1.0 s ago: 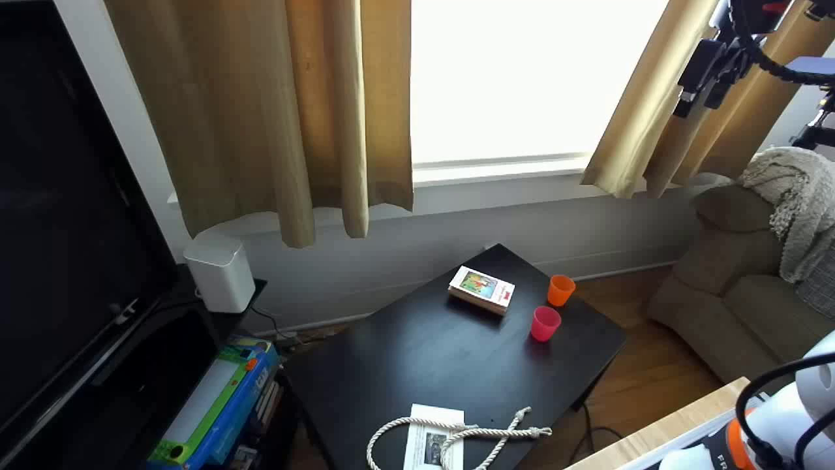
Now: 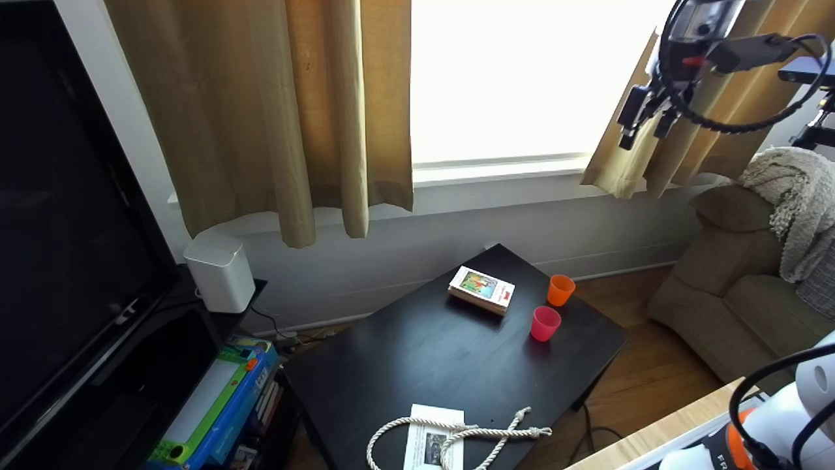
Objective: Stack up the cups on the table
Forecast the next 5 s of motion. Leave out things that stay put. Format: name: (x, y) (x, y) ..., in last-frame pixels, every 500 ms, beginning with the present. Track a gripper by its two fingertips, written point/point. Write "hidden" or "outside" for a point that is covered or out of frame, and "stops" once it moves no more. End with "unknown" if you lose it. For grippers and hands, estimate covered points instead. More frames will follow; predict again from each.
gripper: (659, 137)/(628, 149) (591, 198)/(557, 203) (568, 236)/(535, 237) (566, 238)/(534, 238) (571, 279)/(538, 278) (574, 311)/(542, 309) (574, 316)/(542, 313) (580, 318)/(549, 314) (570, 325)/(541, 319) (558, 325)/(543, 323) (552, 316)/(550, 316)

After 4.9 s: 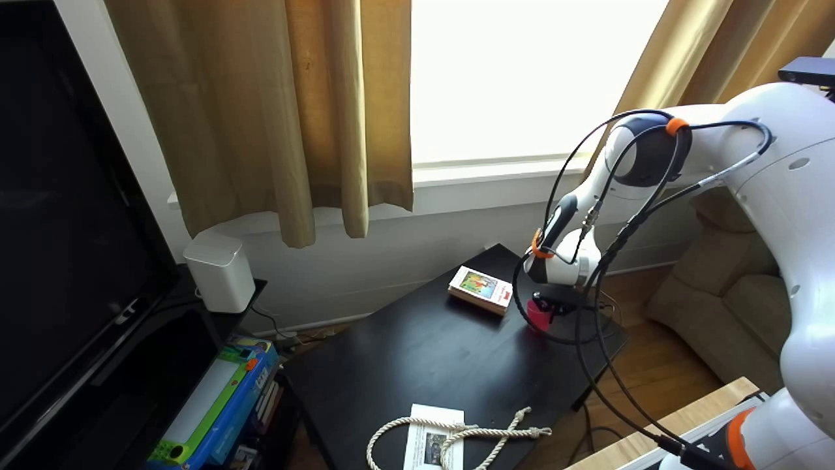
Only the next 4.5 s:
pink plastic cup: (540, 315) (556, 291) (577, 274) (578, 269) (577, 268) (571, 273) (566, 280) (562, 286) stops
gripper: (551, 321)/(548, 321) (567, 297)/(566, 296) (588, 280)/(586, 280) (589, 275)/(587, 274) (587, 276)/(586, 276) (581, 281)/(579, 280) (576, 284)/(575, 283) (580, 288)/(566, 281) (589, 285)/(562, 273) (598, 273)/(570, 260)

